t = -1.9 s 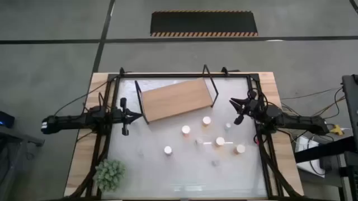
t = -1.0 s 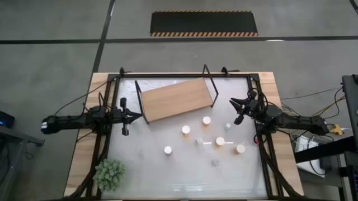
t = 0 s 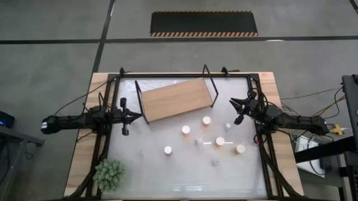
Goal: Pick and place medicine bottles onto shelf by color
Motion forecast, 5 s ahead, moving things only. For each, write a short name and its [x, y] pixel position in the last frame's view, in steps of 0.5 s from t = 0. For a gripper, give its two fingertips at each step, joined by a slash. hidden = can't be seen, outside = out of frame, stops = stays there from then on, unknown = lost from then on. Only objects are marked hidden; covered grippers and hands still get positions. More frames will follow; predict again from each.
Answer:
robot's left gripper: [143, 116]/[143, 116] [143, 116]/[143, 116] [143, 115]/[143, 115] [134, 107]/[134, 107] [116, 95]/[116, 95] [130, 84]/[130, 84] [174, 95]/[174, 95] [189, 118]/[189, 118] [190, 132]/[190, 132] [187, 131]/[188, 136] [186, 122]/[189, 133]
robot's right gripper: [228, 101]/[229, 100] [228, 101]/[229, 100] [228, 101]/[229, 100] [228, 102]/[228, 101] [229, 99]/[230, 98] [234, 109]/[234, 107] stops

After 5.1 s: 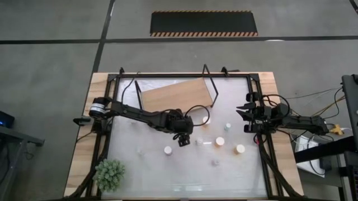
robot's left gripper: [186, 123]/[189, 133] [185, 124]/[188, 134] [184, 125]/[187, 134] [185, 126]/[187, 132] [180, 112]/[182, 119] [161, 86]/[164, 92] [157, 86]/[160, 91] [156, 87]/[160, 93] [156, 87]/[160, 93] [155, 85]/[161, 93] [158, 83]/[161, 89]

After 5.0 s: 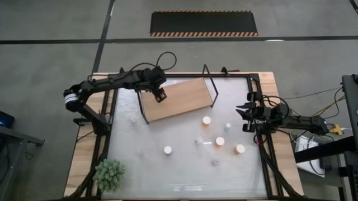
robot's left gripper: [158, 83]/[161, 89] [158, 88]/[158, 89] [156, 91]/[156, 91] [155, 92]/[155, 92] [161, 99]/[161, 99] [156, 97]/[157, 97] [151, 95]/[152, 96] [150, 92]/[150, 93] [166, 102]/[166, 102] [177, 136]/[177, 137] [171, 135]/[171, 136]
robot's right gripper: [233, 110]/[233, 108] [233, 110]/[233, 108] [232, 110]/[233, 108] [232, 110]/[233, 108] [233, 110]/[233, 108] [232, 110]/[233, 108] [232, 110]/[233, 108] [232, 110]/[233, 108] [231, 111]/[231, 110] [234, 112]/[234, 110] [217, 111]/[216, 109]

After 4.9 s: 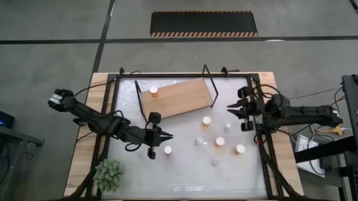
dark pill bottle with white cap: [168, 151] [168, 151] [168, 151] [168, 151] [168, 151] [168, 151] [168, 150] [169, 145] [175, 121] [178, 104] [177, 103]
robot's left gripper: [173, 136]/[173, 137] [164, 129]/[164, 130] [157, 126]/[157, 126] [157, 125]/[157, 126] [151, 121]/[151, 121] [150, 120]/[150, 121] [151, 121]/[151, 122] [151, 122]/[151, 122] [149, 125]/[149, 125] [134, 144]/[133, 144] [136, 145]/[135, 146]
robot's right gripper: [221, 110]/[221, 108] [206, 116]/[206, 114] [193, 128]/[192, 126] [178, 135]/[177, 132] [172, 147]/[170, 137] [167, 154]/[164, 144] [165, 152]/[164, 146] [167, 150]/[166, 145] [173, 118]/[173, 112] [174, 105]/[175, 100] [174, 102]/[176, 97]

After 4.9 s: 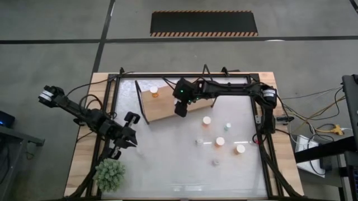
small white medicine bottle: [199, 142] [199, 142] [199, 142] [199, 142] hidden hidden hidden hidden [184, 129] [183, 109] [183, 89]
robot's left gripper: [136, 145]/[136, 146] [136, 145]/[136, 146] [136, 145]/[136, 146] [142, 140]/[142, 140] [153, 120]/[153, 120] stops
robot's right gripper: [174, 104]/[176, 99] [174, 101]/[177, 96] [174, 101]/[177, 96] [180, 107]/[182, 102] [191, 138]/[191, 131] [197, 148]/[196, 138] [197, 146]/[197, 138] [197, 144]/[197, 139] [183, 130]/[183, 125] [172, 97]/[173, 92] [182, 84]/[181, 80]

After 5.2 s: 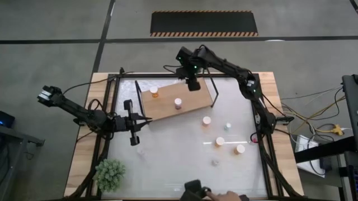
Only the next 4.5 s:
robot's right gripper: [186, 82]/[185, 78] [187, 83]/[186, 79] [186, 85]/[186, 81] [186, 85]/[186, 80] [187, 82]/[187, 81] [188, 82]/[188, 82] [190, 80]/[190, 80] [188, 83]/[188, 83] [189, 82]/[189, 82] [188, 89]/[188, 89]

